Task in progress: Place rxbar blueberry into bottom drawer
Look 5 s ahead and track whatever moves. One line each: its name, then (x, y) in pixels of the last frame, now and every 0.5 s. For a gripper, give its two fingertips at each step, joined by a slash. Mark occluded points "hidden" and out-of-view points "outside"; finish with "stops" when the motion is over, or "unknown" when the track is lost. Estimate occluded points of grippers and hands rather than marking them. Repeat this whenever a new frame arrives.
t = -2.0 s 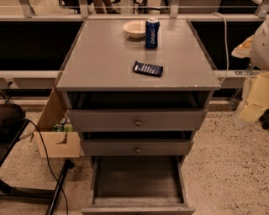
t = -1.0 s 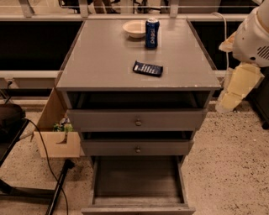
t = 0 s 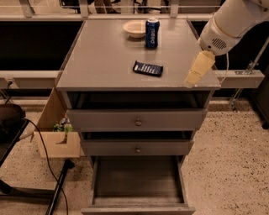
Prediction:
robot gripper with yellow fingers: (188, 85)/(198, 42) (186, 82)/(195, 40) (178, 80)/(187, 41) (166, 78)/(177, 42) (159, 77)/(170, 44) (156, 77)/(167, 46) (154, 78)/(165, 47) (151, 80)/(161, 49) (147, 83)/(156, 52) (145, 83)/(154, 54) (142, 81)/(149, 59)

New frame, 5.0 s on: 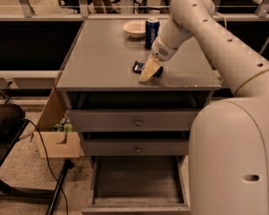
dark blue rxbar snack bar: (148, 69) (148, 69) (148, 71) (148, 71) (150, 67) (156, 60) (169, 50) (172, 58) (174, 65) (172, 73) (168, 90)
robot gripper with yellow fingers: (142, 81)/(149, 59) (143, 79)/(149, 61) (143, 75)/(147, 66) (143, 75)/(147, 66) (145, 71)/(149, 62) (151, 65)/(154, 54) (162, 55)/(166, 44) (165, 63)/(170, 49) (166, 70)/(171, 54) (164, 78)/(169, 62) (161, 95)/(165, 79)

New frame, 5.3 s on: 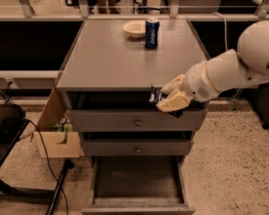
dark blue rxbar snack bar: (166, 101) (162, 119) (160, 131) (157, 147) (153, 163) (150, 173) (146, 181) (140, 188) (139, 190) (139, 187) (140, 185)
robot gripper with yellow fingers: (158, 107)/(162, 91) (155, 125)/(159, 109) (153, 137)/(156, 121) (151, 151)/(155, 136) (148, 169)/(151, 154) (145, 179)/(148, 164) (141, 186)/(143, 172) (135, 192)/(137, 179) (133, 194)/(135, 181) (135, 192)/(136, 180) (136, 189)/(136, 177)

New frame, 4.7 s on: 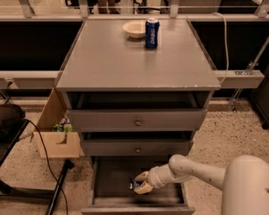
dark blue rxbar snack bar: (140, 186) (140, 184) (141, 184) (141, 185) (142, 186) (143, 187) (144, 188) stops
robot gripper with yellow fingers: (135, 191)/(136, 179) (136, 188)/(137, 176) (137, 188)/(137, 177) (137, 190)/(138, 178) (138, 191)/(138, 179) (140, 191)/(139, 180) (141, 192)/(140, 180) (141, 193)/(140, 181) stops

